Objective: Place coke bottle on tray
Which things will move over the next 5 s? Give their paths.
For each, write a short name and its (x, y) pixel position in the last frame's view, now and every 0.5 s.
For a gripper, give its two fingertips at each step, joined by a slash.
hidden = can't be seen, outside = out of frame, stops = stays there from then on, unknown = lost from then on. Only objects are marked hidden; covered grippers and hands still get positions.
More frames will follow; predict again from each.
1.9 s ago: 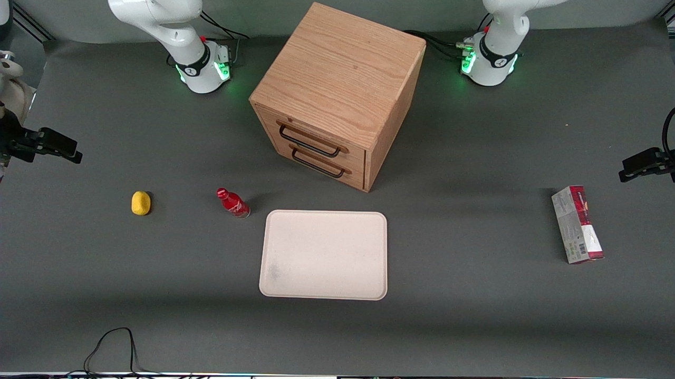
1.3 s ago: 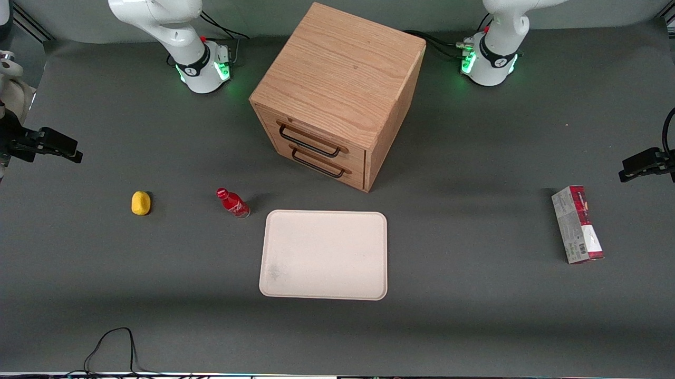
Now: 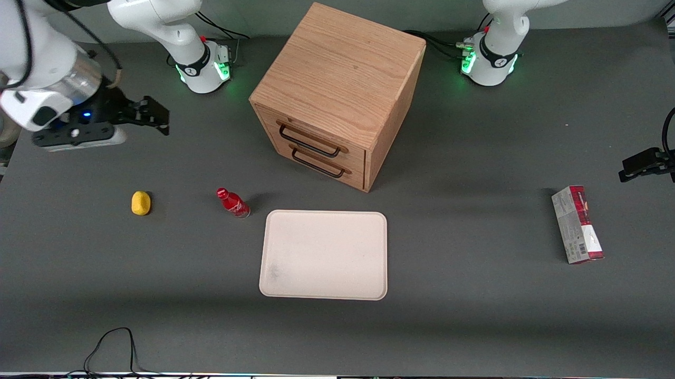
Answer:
red coke bottle: (234, 204) (234, 204) (234, 204) (234, 204) (234, 204) (234, 204) (232, 203) (217, 193) (190, 169) (196, 175) (219, 196)
gripper: (124, 137)/(166, 132) (146, 140)/(186, 134) (174, 167)/(209, 163) (195, 185)/(227, 182) (207, 191)/(237, 188) (209, 193)/(235, 191) (218, 194)/(228, 193) (201, 183)/(213, 183) (162, 150)/(175, 150) (161, 153)/(175, 152) (200, 198)/(213, 197)

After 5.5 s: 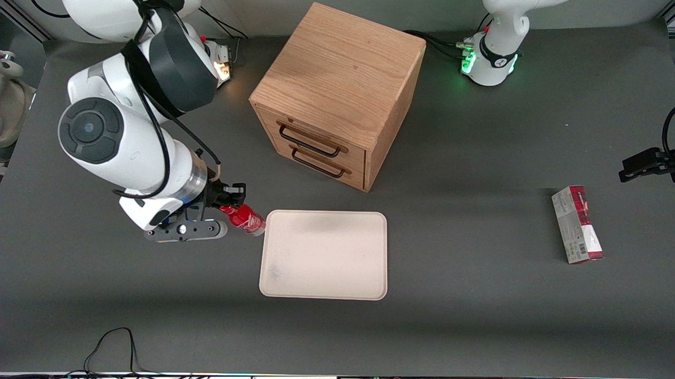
red coke bottle: (245, 219) (257, 239) (269, 255) stops
gripper: (224, 206)/(238, 205) (239, 230)/(252, 229) (253, 247)/(264, 247) (256, 251)/(267, 251) (246, 253)/(273, 252) (217, 224)/(255, 223) (165, 169)/(209, 168) (85, 147)/(130, 145) (51, 145)/(92, 143) (52, 148)/(94, 147) (53, 152)/(94, 151)

